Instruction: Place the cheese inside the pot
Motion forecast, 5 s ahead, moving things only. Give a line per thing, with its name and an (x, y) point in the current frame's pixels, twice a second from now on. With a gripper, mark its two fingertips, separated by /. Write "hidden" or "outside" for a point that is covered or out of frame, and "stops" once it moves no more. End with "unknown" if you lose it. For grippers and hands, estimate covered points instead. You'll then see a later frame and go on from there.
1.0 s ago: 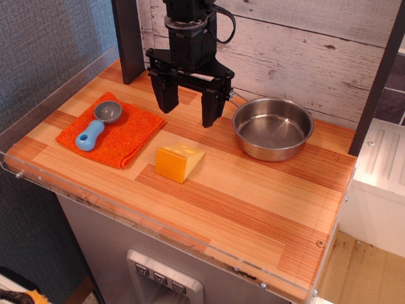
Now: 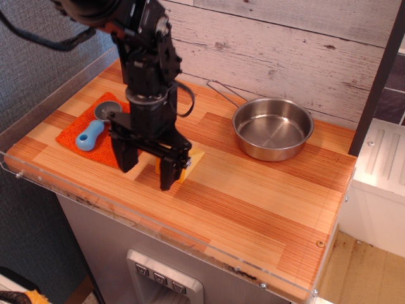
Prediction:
yellow cheese wedge: (178, 162) (178, 162) (178, 162) (178, 162) (178, 162) (176, 161) (178, 161) (219, 113) (266, 105) (265, 120) (264, 136)
black robot gripper: (126, 171)/(166, 189) (126, 176)/(166, 193) (114, 160)/(156, 174) (123, 150)/(165, 164) (140, 155)/(180, 172) (147, 159)/(187, 175) (154, 164)/(189, 177) (196, 116)/(233, 129) (243, 107)/(282, 120) (226, 108)/(268, 122) (209, 110)/(255, 125)

